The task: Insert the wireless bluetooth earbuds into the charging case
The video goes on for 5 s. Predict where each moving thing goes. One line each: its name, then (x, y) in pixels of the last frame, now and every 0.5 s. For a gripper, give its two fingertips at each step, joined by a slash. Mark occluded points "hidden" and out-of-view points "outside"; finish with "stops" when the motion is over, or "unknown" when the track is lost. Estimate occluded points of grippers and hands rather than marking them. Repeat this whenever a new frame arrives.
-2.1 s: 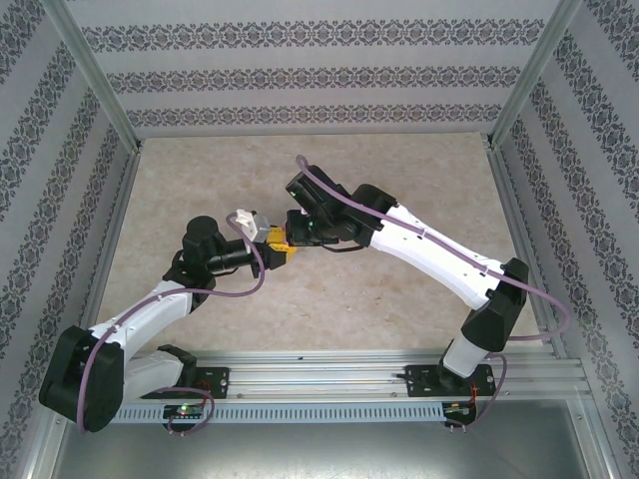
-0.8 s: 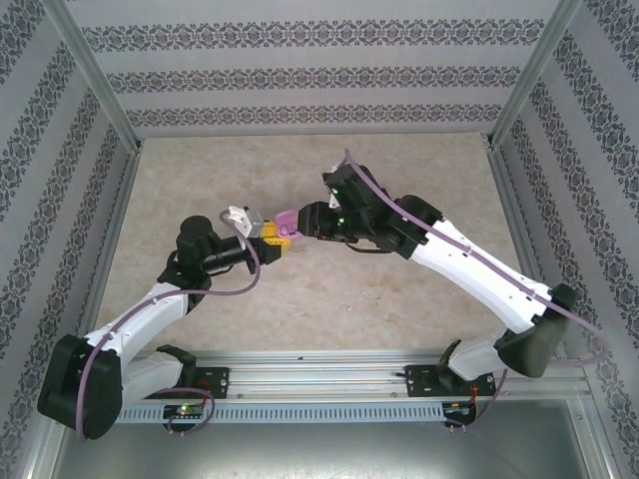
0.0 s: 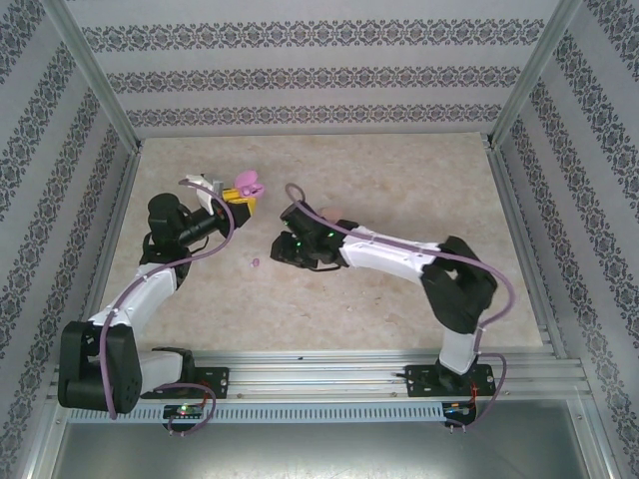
purple charging case: (250, 184) (247, 182) (245, 180) (243, 180) (243, 179) (243, 179) (252, 186) (279, 208) (303, 229) (310, 238) (310, 239)
robot's left gripper: (246, 194)/(252, 199) (244, 191)/(250, 195) (243, 188)/(249, 193) (242, 188)/(248, 193) (241, 188)/(247, 193) (241, 188)/(247, 193) (249, 195)/(254, 200) (276, 213)/(280, 220) (299, 237)/(301, 247) (304, 243)/(306, 253) (304, 244)/(306, 254)
robot's right gripper: (276, 254)/(285, 257) (252, 265)/(262, 268) (253, 263)/(262, 265) (250, 260)/(258, 262) (251, 261)/(261, 262) (255, 260)/(259, 261) (306, 267)/(309, 267) (339, 239)/(342, 239) (333, 229)/(336, 228) (320, 235)/(323, 233) (320, 243)/(323, 241)

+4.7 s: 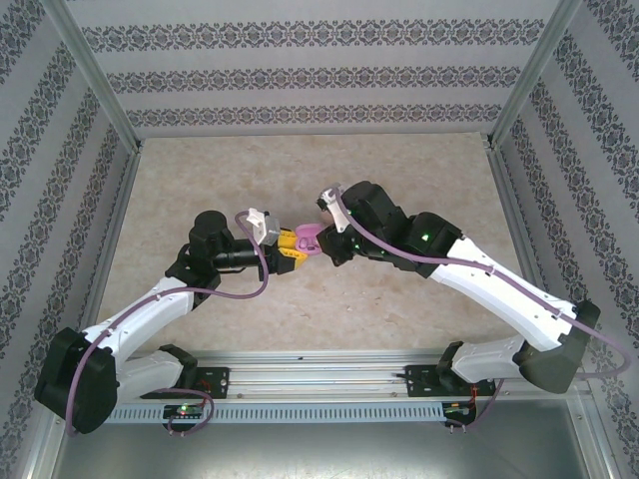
robot's right gripper: (321, 237)/(324, 236) (318, 244)/(322, 242) (315, 248)/(320, 245) (316, 248)/(320, 245) (317, 248)/(321, 244) (316, 249)/(321, 244) (314, 250)/(322, 241) (312, 250)/(321, 238) (311, 239)/(322, 230) (320, 233)/(331, 230) (310, 231)/(322, 229)

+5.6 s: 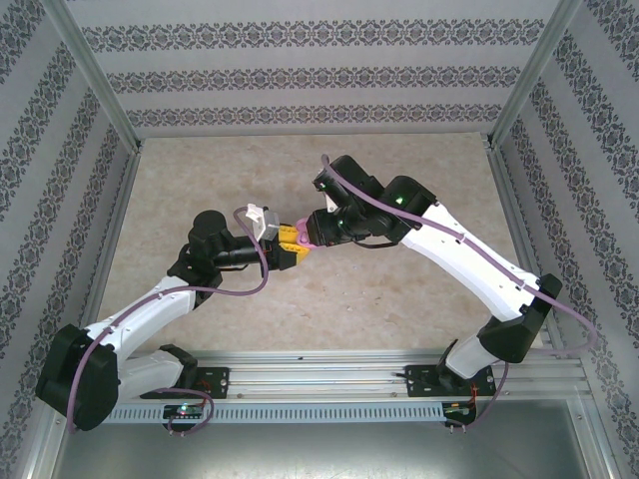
purple charging case: (310, 233) (310, 233) (310, 233) (310, 233) (308, 232) (305, 231) (301, 230) (294, 230) (290, 231) stops
robot's left gripper: (305, 238)/(308, 248) (305, 238)/(308, 248) (305, 238)/(308, 248) (305, 238)/(308, 248) (305, 238)/(308, 248) (305, 238)/(307, 247) (297, 235)/(300, 244) (287, 236)/(292, 244) (284, 238)/(289, 247) stops
robot's right gripper: (314, 233)/(327, 231) (318, 237)/(328, 235) (313, 237)/(325, 234) (311, 233)/(322, 231) (314, 233)/(322, 231) (314, 231)/(321, 230) (343, 235)/(348, 235) (327, 271)/(331, 271) (317, 271)/(329, 270) (333, 262)/(345, 260) (324, 265)/(331, 261)

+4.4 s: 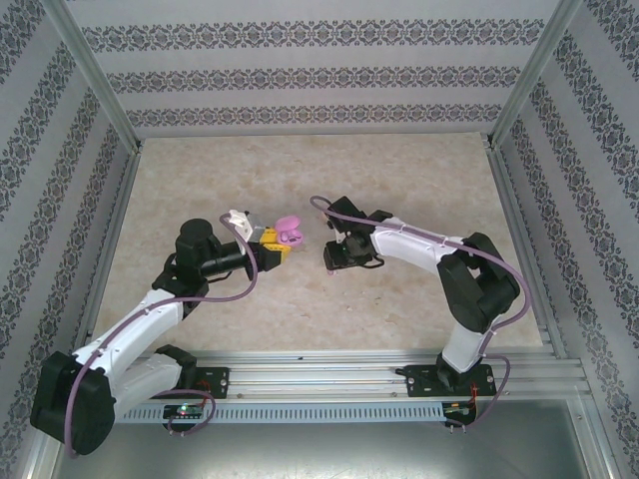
purple earbud: (330, 271) (332, 271) hidden hidden hidden hidden hidden hidden hidden (296, 239) (297, 240)
robot's right gripper: (332, 263)/(345, 261) (324, 263)/(332, 260) (325, 269)/(333, 265) (327, 272)/(334, 268) (330, 272)/(334, 270) (327, 258)/(331, 256) (296, 255)/(300, 253) (300, 238)/(304, 237) (299, 232)/(302, 230) (295, 237)/(299, 236) (297, 237)/(303, 235)

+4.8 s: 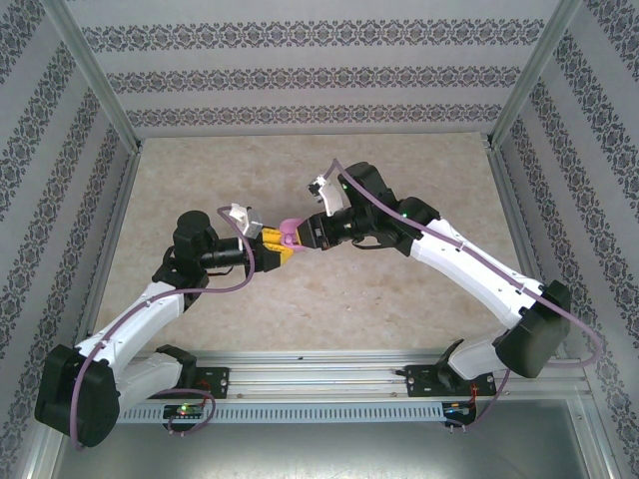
purple charging case: (293, 234) (293, 234) (294, 234) (294, 234) (294, 234) (296, 232) (295, 228) (293, 225) (298, 231) (307, 245) (312, 250)
robot's left gripper: (289, 240)/(291, 249) (289, 240)/(291, 249) (289, 239)/(292, 248) (289, 239)/(292, 248) (290, 236)/(292, 245) (290, 231)/(293, 240) (292, 228)/(294, 236) (287, 223)/(292, 239) (267, 219)/(283, 242) (254, 229)/(275, 247) (247, 227)/(269, 243)
robot's right gripper: (297, 237)/(301, 235) (296, 237)/(304, 234) (304, 226)/(315, 223) (298, 214)/(312, 213) (310, 223)/(326, 226) (305, 219)/(319, 227) (290, 219)/(300, 229) (287, 217)/(292, 224) (303, 221)/(308, 226) (305, 240)/(312, 244) (317, 247)/(330, 253)

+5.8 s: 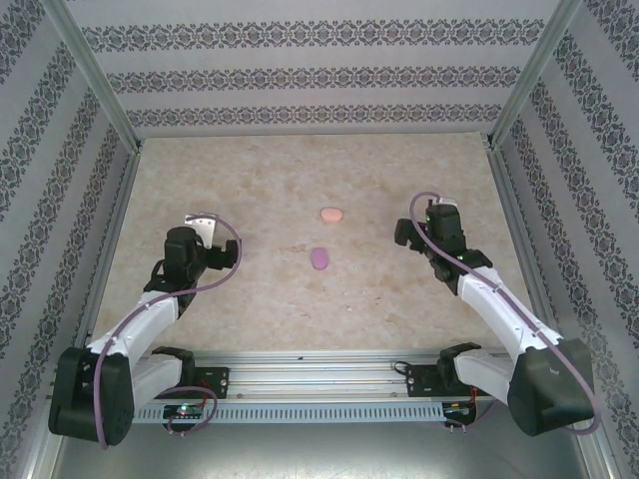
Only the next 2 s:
robot's left gripper: (199, 231)/(233, 238) (193, 234)/(228, 241) (190, 222)/(226, 228) (195, 220)/(230, 225) (190, 216)/(224, 217)
robot's right gripper: (404, 225)/(439, 232) (428, 224)/(463, 232) (421, 219)/(455, 223) (416, 216)/(450, 218) (416, 216)/(450, 218)

